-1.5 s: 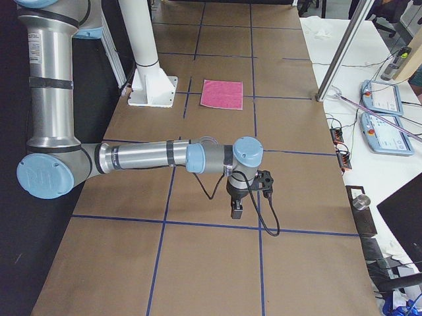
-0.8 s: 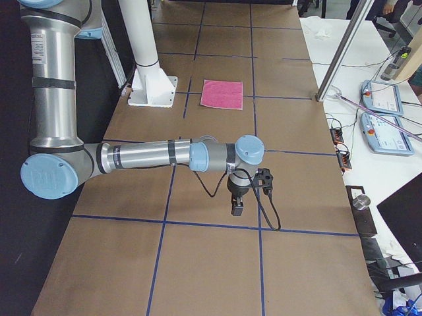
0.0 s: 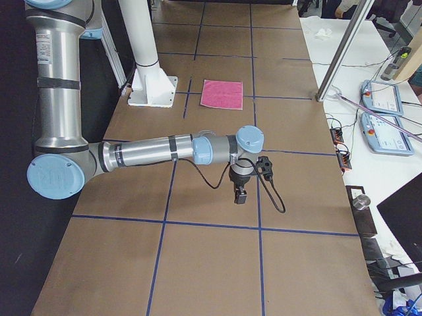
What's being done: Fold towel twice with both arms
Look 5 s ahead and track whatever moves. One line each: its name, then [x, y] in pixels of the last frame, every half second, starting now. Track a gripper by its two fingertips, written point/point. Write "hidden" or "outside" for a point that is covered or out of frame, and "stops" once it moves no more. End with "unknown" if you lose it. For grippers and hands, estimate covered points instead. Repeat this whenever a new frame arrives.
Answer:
robot's left gripper: outside/[225, 0] outside/[227, 2] [231, 10]/[229, 14] [232, 22]/[232, 25] [231, 33]/[234, 37] [227, 48]/[231, 54] [224, 53]/[229, 59] stops
robot's right gripper: [233, 181]/[237, 201] [231, 162]/[236, 180] [226, 127]/[228, 143] [215, 100]/[213, 114] [205, 92]/[201, 104] [206, 96]/[201, 105] [205, 98]/[199, 107] [203, 100]/[197, 107] stops

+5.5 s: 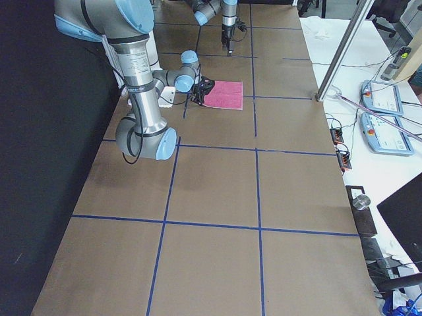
robot's left gripper: [224, 53]/[228, 58] [220, 59]/[226, 65] [207, 70]/[214, 75] [202, 74]/[209, 80] [203, 76]/[208, 82] [203, 78]/[208, 84] [203, 80]/[209, 86] [204, 81]/[208, 86] stops

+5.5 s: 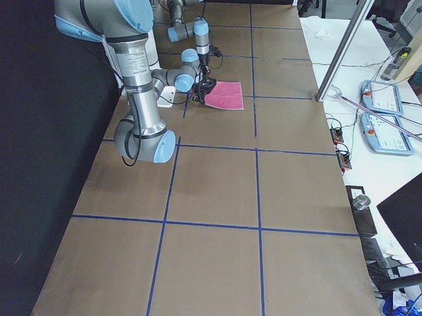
pink and grey towel: [224, 95] [224, 95] [227, 95] [231, 95] stops
robot's left gripper: [204, 82]/[204, 82] [205, 78]/[205, 78] [220, 74]/[220, 74] [229, 76]/[229, 76] [233, 79]/[233, 79] [239, 79]/[241, 80] [234, 75]/[242, 77] [226, 78]/[236, 80] [221, 81]/[230, 83] stops
robot's right gripper: [203, 104]/[203, 104] [203, 100]/[203, 100] [220, 98]/[220, 98] [234, 99]/[234, 99] [238, 103]/[238, 103] [241, 102]/[240, 104] [245, 96]/[238, 104] [249, 95]/[240, 106] stops

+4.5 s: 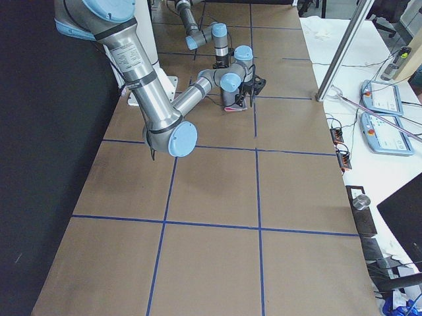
robot's left gripper: [219, 82]/[228, 85] [219, 82]/[228, 85] [223, 85]/[224, 85] [224, 83]/[224, 83] [230, 78]/[230, 78] [234, 84]/[234, 85] [230, 98]/[230, 98] [224, 101]/[227, 103] [226, 82]/[231, 84] [236, 63]/[237, 67] [245, 44]/[242, 50]
robot's right gripper: [249, 95]/[241, 106] [249, 95]/[241, 106] [249, 96]/[241, 107] [249, 96]/[241, 107] [251, 97]/[242, 109] [254, 101]/[245, 113] [254, 105]/[244, 117] [254, 104]/[244, 116] [257, 104]/[247, 117] [259, 119]/[253, 134] [258, 143]/[254, 160]

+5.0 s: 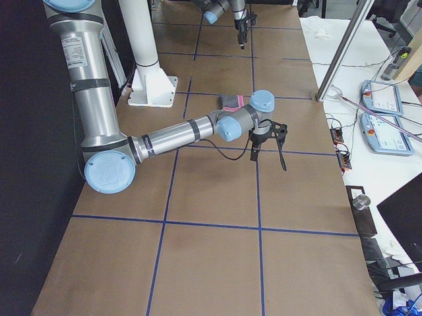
robot's left gripper: [245, 44]/[242, 50] [249, 20]/[245, 26] outside/[241, 3] outside/[232, 1] outside/[230, 1] outside/[231, 1] outside/[231, 1] outside outside outside outside
robot's right gripper: [258, 143]/[254, 160] [252, 166]/[249, 186] [240, 196]/[239, 218] [239, 202]/[239, 225] [249, 190]/[250, 212] [240, 187]/[245, 209] [233, 187]/[235, 208] [233, 185]/[234, 207] [232, 184]/[233, 206] [229, 187]/[230, 209] [230, 190]/[231, 213]

